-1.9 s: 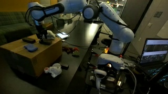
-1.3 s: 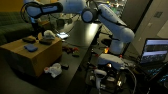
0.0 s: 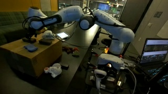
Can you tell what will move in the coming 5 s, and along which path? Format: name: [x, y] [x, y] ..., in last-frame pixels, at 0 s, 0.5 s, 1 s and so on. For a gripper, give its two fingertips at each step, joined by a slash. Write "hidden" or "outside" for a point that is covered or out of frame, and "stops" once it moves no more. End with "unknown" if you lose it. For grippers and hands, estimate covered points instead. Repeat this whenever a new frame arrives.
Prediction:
black eraser: [29, 40] [29, 40] [30, 40] [31, 38] [33, 31] [39, 28] [49, 31] [60, 34] [65, 40] [67, 48] [69, 51]
gripper: [36, 37]/[30, 40] [36, 38]/[30, 42] [35, 40]/[31, 42] [36, 38]/[33, 40] [38, 32]/[35, 34] [44, 24]/[41, 25] [54, 26]/[51, 27] [65, 31]/[62, 32] [71, 38]/[68, 40] [70, 47]/[67, 49] [72, 49]/[70, 51]

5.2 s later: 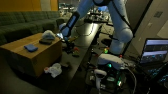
black eraser: [69, 51] [70, 53] [73, 56] [71, 60] stops
gripper: [74, 50]/[71, 52] [74, 52]/[71, 54] [76, 55]/[74, 58] [74, 59]/[71, 62] [74, 58]/[71, 60] [74, 56]/[70, 59] [70, 57]/[66, 61] [67, 60]/[65, 65] [68, 64]/[67, 69] [69, 64]/[67, 68] [67, 62]/[66, 66]

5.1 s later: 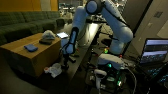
black eraser: [64, 66] [64, 66] [64, 65] [63, 65] [64, 64] [65, 60] [68, 54] [66, 48] [60, 41] [51, 38] [44, 37]
gripper: [67, 62]/[66, 66] [67, 62]/[66, 66] [67, 64]/[66, 68] [67, 64]/[66, 68] [67, 64]/[67, 67] [71, 60]/[70, 63] [75, 53]/[74, 56] [73, 46]/[72, 49] [66, 41]/[64, 43] [57, 39]/[55, 41] [50, 39]/[48, 41]

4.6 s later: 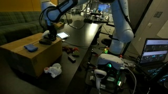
black eraser: [50, 38] [43, 37] [36, 37] [30, 37] [29, 39] [35, 40] [36, 39] [34, 39] stops
black eraser: [45, 42] [43, 42] [43, 42] [43, 42] [43, 42] [46, 40] [49, 40] stops
gripper: [55, 39]/[53, 41] [49, 39]/[46, 41] [42, 37]/[39, 39] [38, 39]/[35, 42] [37, 40]/[34, 42] [42, 39]/[40, 42] [43, 39]/[41, 41] [40, 39]/[37, 41] [40, 36]/[36, 40] [40, 33]/[34, 36] [44, 34]/[39, 37]

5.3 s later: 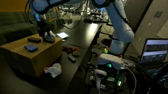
folded blue cloth: [31, 48] [31, 48] [31, 48] [31, 48] [31, 48] [32, 47] [32, 47] [32, 47] [32, 46] [33, 45] [34, 44]
gripper: [49, 36]/[45, 39] [48, 39]/[43, 42] [39, 43]/[31, 47] [36, 43]/[27, 48] [38, 45]/[30, 50] [39, 44]/[31, 48] [38, 42]/[30, 45] [36, 43]/[28, 47] [36, 43]/[28, 47] [35, 44]/[30, 46] [33, 45]/[32, 46]

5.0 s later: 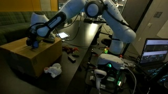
folded blue cloth: [34, 44] [35, 43] [40, 41] [49, 41] [58, 45] [63, 52] [66, 57] [66, 59] [64, 60] [63, 60] [63, 62]
gripper: [33, 45]/[32, 46] [34, 46]/[33, 47] [38, 44]/[38, 44] [48, 44]/[47, 45] [57, 48]/[57, 49] [63, 55]/[62, 56] [65, 60]/[65, 61] [66, 62]/[65, 62] [64, 62]/[63, 63] [63, 61]/[62, 62] [64, 59]/[61, 62]

